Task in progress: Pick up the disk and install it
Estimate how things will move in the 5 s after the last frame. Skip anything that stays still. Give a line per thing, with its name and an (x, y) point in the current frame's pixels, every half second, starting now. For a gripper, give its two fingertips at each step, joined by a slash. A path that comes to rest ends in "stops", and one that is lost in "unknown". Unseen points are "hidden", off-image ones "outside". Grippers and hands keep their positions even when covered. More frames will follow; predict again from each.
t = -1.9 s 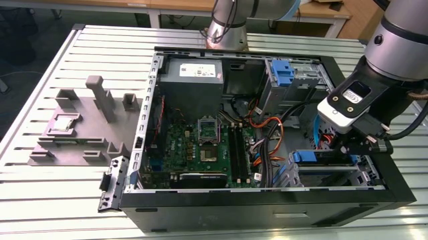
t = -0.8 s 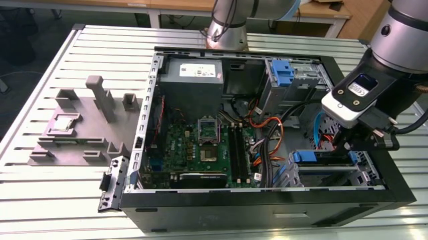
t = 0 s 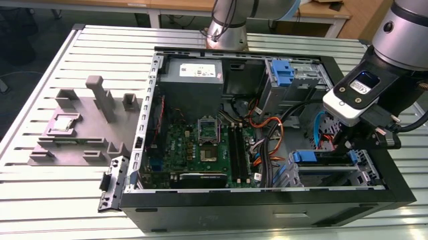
black robot gripper: (336, 152)/(340, 153) (336, 151)/(340, 152) (336, 150)/(340, 151) (336, 150)/(340, 151) (335, 150)/(339, 151) (335, 149)/(339, 150) (337, 147)/(341, 149) (339, 145)/(343, 147) (341, 143)/(345, 145) stops

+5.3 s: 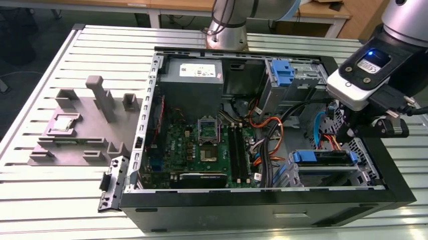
black robot gripper: (338, 141)/(342, 143) (339, 139)/(343, 141) (339, 137)/(344, 139) (339, 135)/(343, 137) (338, 133)/(342, 135) (336, 130)/(340, 131) (334, 127)/(338, 128) (332, 125)/(336, 127) (330, 122)/(334, 123) (329, 119)/(333, 120) (327, 115)/(331, 117)

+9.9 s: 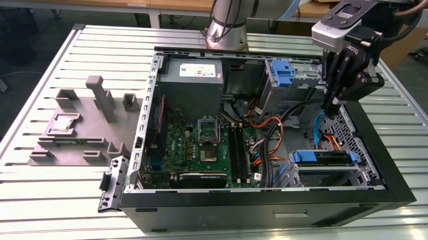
black robot gripper: (326, 117)/(330, 118) (325, 119)/(329, 121) (325, 122)/(329, 124) (325, 125)/(329, 126) (325, 127)/(329, 129) (325, 130)/(329, 131) (324, 132)/(328, 134) (324, 135)/(328, 136) (323, 137)/(327, 138) stops

